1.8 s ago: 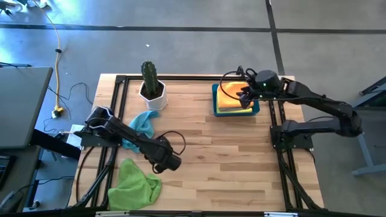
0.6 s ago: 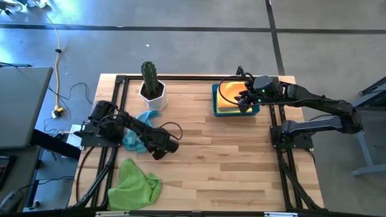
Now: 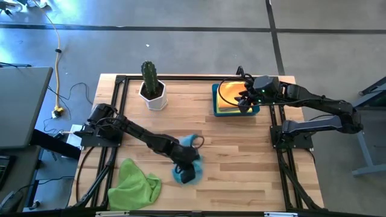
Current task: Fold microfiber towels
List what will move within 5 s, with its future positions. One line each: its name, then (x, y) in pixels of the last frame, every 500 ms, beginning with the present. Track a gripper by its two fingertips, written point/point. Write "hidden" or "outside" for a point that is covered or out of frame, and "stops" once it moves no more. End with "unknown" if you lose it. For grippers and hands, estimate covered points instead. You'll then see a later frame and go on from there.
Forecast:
light blue microfiber towel: (188, 161) (194, 165) (194, 165) (194, 165) (194, 165) (194, 165) (201, 151) (204, 149) (207, 147) stops
robot's left gripper: (194, 170)/(195, 174) (184, 164)/(185, 168) (177, 166)/(179, 170) (172, 174)/(175, 177) (172, 174)/(175, 178) (173, 173)/(176, 176) (187, 150)/(189, 154) (205, 150)/(206, 155) (204, 150)/(205, 154) (199, 149)/(200, 154) (199, 151)/(199, 154)
robot's right gripper: (234, 98)/(238, 94) (224, 124)/(226, 119) (204, 135)/(205, 128) (195, 139)/(195, 133) (195, 142)/(194, 136) (196, 139)/(196, 138) (214, 127)/(214, 126) (229, 127)/(229, 127) stops

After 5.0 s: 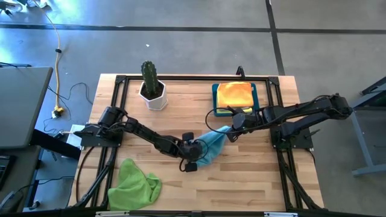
light blue microfiber towel: (209, 145) (208, 147) (207, 149) (207, 148) (208, 146) (208, 146) (208, 146) (205, 147) (204, 131) (205, 125) (206, 122)
robot's left gripper: (199, 151)/(199, 154) (199, 151)/(199, 151) (195, 153)/(195, 154) (195, 155)/(195, 156) (192, 148)/(193, 152) (189, 147)/(189, 148) (187, 155)/(187, 155) (187, 145)/(187, 145) (183, 118)/(183, 118) (182, 134)/(182, 134) (182, 127)/(182, 127)
robot's right gripper: (230, 129)/(230, 129) (230, 130)/(230, 130) (231, 132)/(231, 132) (230, 132)/(230, 132) (230, 132)/(230, 132) (230, 132)/(230, 132) (231, 132)/(231, 132) (231, 134)/(231, 134) (238, 117)/(238, 117) (242, 128)/(242, 128) (241, 120)/(241, 120)

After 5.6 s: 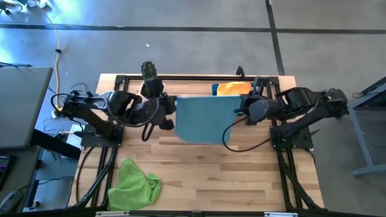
light blue microfiber towel: (207, 119) (203, 122) (201, 149) (204, 161) (206, 157) (215, 149) (219, 150) (217, 151) (212, 150) (208, 149) (206, 156)
robot's left gripper: (177, 98)/(177, 98) (181, 134)/(181, 134) (183, 175)/(183, 175) (191, 194)/(191, 194) (193, 178)/(193, 178) (192, 148)/(192, 148) (195, 142)/(195, 142) (195, 126)/(195, 126) (192, 107)/(192, 107) (191, 161)/(191, 161) (191, 188)/(191, 188)
robot's right gripper: (240, 96)/(240, 96) (239, 131)/(239, 131) (236, 166)/(236, 166) (243, 187)/(243, 187) (241, 161)/(241, 161) (244, 132)/(244, 132) (245, 131)/(245, 131) (243, 116)/(243, 116) (242, 101)/(242, 101) (237, 155)/(237, 155) (242, 180)/(242, 180)

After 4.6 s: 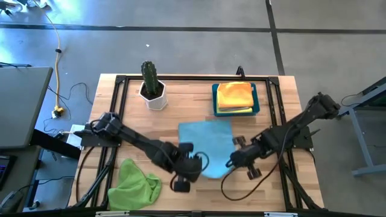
light blue microfiber towel: (207, 149) (206, 158) (206, 154) (206, 150) (205, 149) (205, 149) (204, 148) (204, 148) (204, 148) (206, 148) (211, 149)
robot's left gripper: (192, 169)/(192, 169) (192, 182)/(192, 182) (184, 160)/(184, 160) (182, 145)/(182, 145) (181, 138)/(181, 138) (180, 137)/(180, 137) (175, 133)/(177, 135) (173, 143)/(174, 148) (167, 149)/(169, 154) (160, 155)/(161, 161) (156, 151)/(158, 156)
robot's right gripper: (238, 163)/(238, 163) (239, 177)/(239, 177) (226, 151)/(226, 151) (222, 137)/(222, 137) (221, 130)/(221, 130) (221, 131)/(220, 130) (225, 128)/(224, 124) (226, 135)/(225, 131) (230, 147)/(230, 142) (235, 158)/(234, 153) (232, 160)/(231, 155)

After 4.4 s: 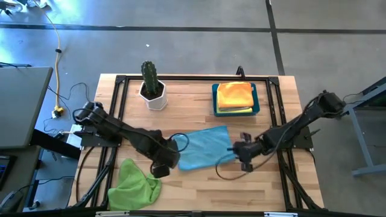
light blue microfiber towel: (204, 148) (210, 149) (216, 150) (222, 150) (226, 150) (226, 150) (226, 150) (225, 151) (222, 157) (218, 162) (217, 165)
robot's left gripper: (162, 154)/(163, 160) (156, 152)/(158, 157) (157, 152)/(159, 157) (157, 154)/(159, 159) (159, 155)/(161, 160) (162, 157)/(164, 163) (166, 161)/(168, 166) (166, 163)/(168, 168) stops
robot's right gripper: (235, 158)/(235, 153) (233, 160)/(232, 155) (234, 159)/(233, 156) (254, 150)/(254, 148) (246, 157)/(245, 153) (221, 164)/(220, 158) (216, 181)/(214, 175) (212, 182)/(211, 177) (212, 177)/(212, 173) (206, 185)/(206, 185) (202, 180)/(202, 180)

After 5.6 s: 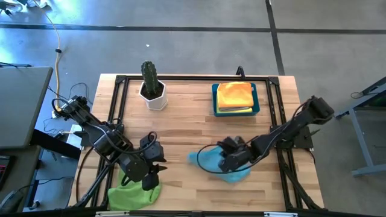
light blue microfiber towel: (223, 163) (227, 160) (230, 159) (236, 163) (241, 167) (242, 169) (242, 169) (242, 170) (242, 170) (242, 168) (233, 153)
robot's left gripper: (166, 162)/(167, 168) (167, 160)/(168, 166) (169, 157)/(170, 162) (171, 153)/(172, 158) stops
robot's right gripper: (220, 155)/(220, 155) (233, 150)/(233, 150) (241, 148)/(241, 148) (252, 162)/(252, 162) (256, 172)/(256, 172) (259, 175)/(259, 175) (262, 185)/(265, 180) (248, 188)/(246, 183) (250, 192)/(249, 186) (244, 183)/(244, 180) (244, 183)/(244, 183)

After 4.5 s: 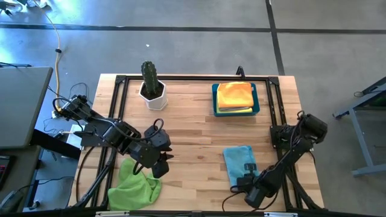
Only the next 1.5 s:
light blue microfiber towel: (242, 168) (233, 153) (224, 137) (215, 122)
robot's left gripper: (172, 151)/(173, 157) (172, 151)/(174, 156) (171, 153)/(173, 157) (176, 138)/(177, 144)
robot's right gripper: (244, 183)/(244, 180) (244, 183)/(244, 183) (219, 159)/(219, 159) (210, 111)/(210, 111)

